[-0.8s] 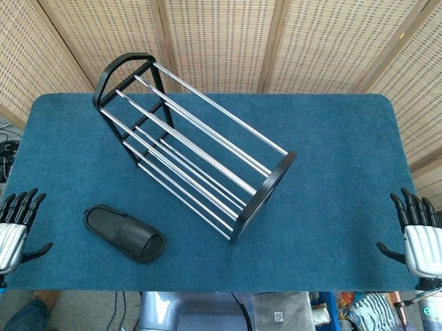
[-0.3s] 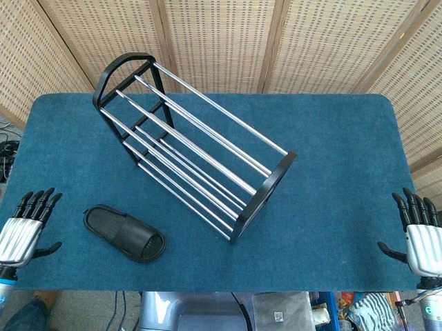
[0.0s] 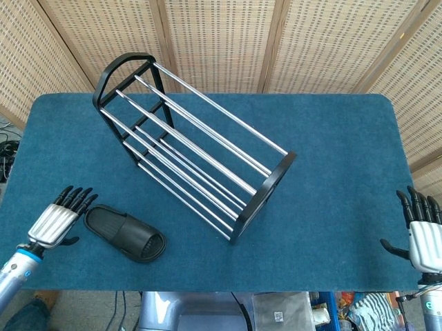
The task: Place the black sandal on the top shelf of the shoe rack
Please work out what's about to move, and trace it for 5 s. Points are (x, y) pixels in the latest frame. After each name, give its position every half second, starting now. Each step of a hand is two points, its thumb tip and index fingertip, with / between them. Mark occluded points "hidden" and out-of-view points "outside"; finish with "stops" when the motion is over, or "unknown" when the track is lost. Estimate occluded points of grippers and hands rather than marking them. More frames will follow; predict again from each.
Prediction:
black sandal: (125, 234) (125, 234) (129, 234) (106, 225) (85, 201) (113, 174) (137, 161) (155, 149) (153, 137) (169, 139) (169, 139)
left robot hand: (79, 238)/(97, 195) (93, 241)/(119, 204) (103, 243)/(126, 213) (78, 237)/(97, 204) (66, 221)/(70, 179) (95, 198)/(93, 156) (121, 189)/(113, 147) (140, 181)/(127, 140) (141, 170)/(126, 131) (152, 168)/(136, 119) (147, 173)/(132, 127)

